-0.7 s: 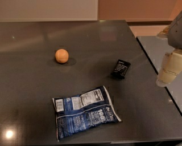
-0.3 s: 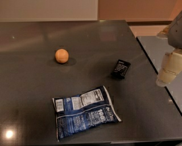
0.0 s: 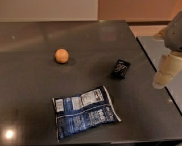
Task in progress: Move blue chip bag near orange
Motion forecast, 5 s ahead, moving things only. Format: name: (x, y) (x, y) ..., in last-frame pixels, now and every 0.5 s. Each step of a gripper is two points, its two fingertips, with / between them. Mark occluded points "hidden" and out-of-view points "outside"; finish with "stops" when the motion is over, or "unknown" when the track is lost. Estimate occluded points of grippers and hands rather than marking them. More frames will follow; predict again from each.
blue chip bag: (85, 112) (85, 112) (85, 112) (85, 112) (85, 112) (85, 112) (83, 111) (82, 104) (87, 86) (88, 74) (86, 69)
robot gripper: (152, 39)/(157, 87) (137, 46)/(145, 96) (121, 57)/(134, 109) (106, 70)/(122, 122) (97, 79)/(114, 128) (93, 85)/(108, 127) (92, 88)/(103, 120) (93, 85)/(100, 105) (95, 76)/(98, 82) (94, 62)/(97, 68) (92, 56)/(95, 62)

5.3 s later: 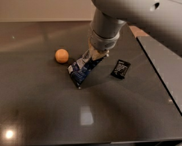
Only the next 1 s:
blue chip bag: (86, 66) (86, 65) (89, 70)
robot gripper: (90, 53)/(94, 59) (90, 50)/(94, 58) (88, 48)/(98, 63)

